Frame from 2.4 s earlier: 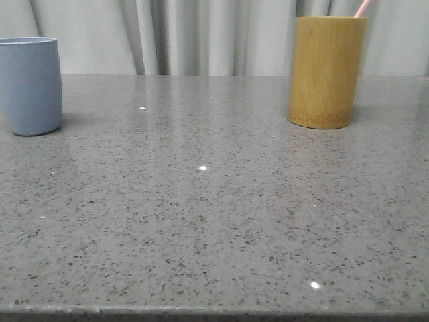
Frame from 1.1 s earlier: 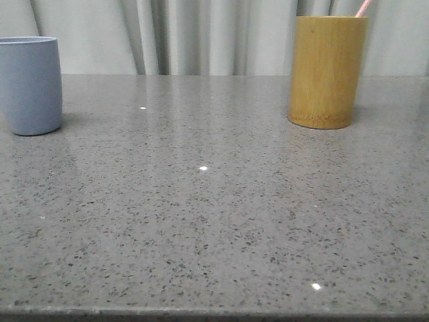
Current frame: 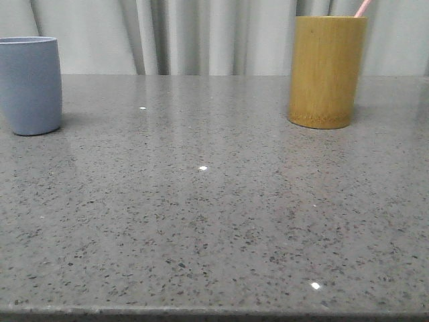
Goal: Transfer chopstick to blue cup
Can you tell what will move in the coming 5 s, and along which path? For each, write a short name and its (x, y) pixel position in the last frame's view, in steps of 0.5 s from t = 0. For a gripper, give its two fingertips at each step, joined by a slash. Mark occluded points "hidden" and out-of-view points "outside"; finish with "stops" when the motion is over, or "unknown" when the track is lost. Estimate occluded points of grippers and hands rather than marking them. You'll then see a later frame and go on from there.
blue cup: (29, 85) (29, 85) (29, 85) (29, 85) (28, 85) (48, 75) (119, 40) (174, 48) (193, 77) (191, 80) (190, 83)
left gripper: outside outside outside (7, 37)/(0, 46) (8, 45)/(0, 52) (9, 51)/(0, 57) outside outside (179, 47)/(165, 54) (177, 50)/(164, 56) (176, 52)/(162, 58)

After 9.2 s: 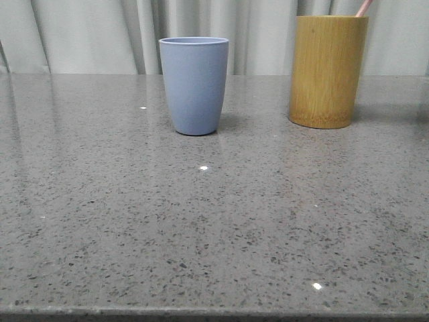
pink chopstick: (349, 32) (349, 32) (349, 32) (350, 31) (350, 20) (347, 6) hidden hidden (211, 29) (212, 38) (210, 39)

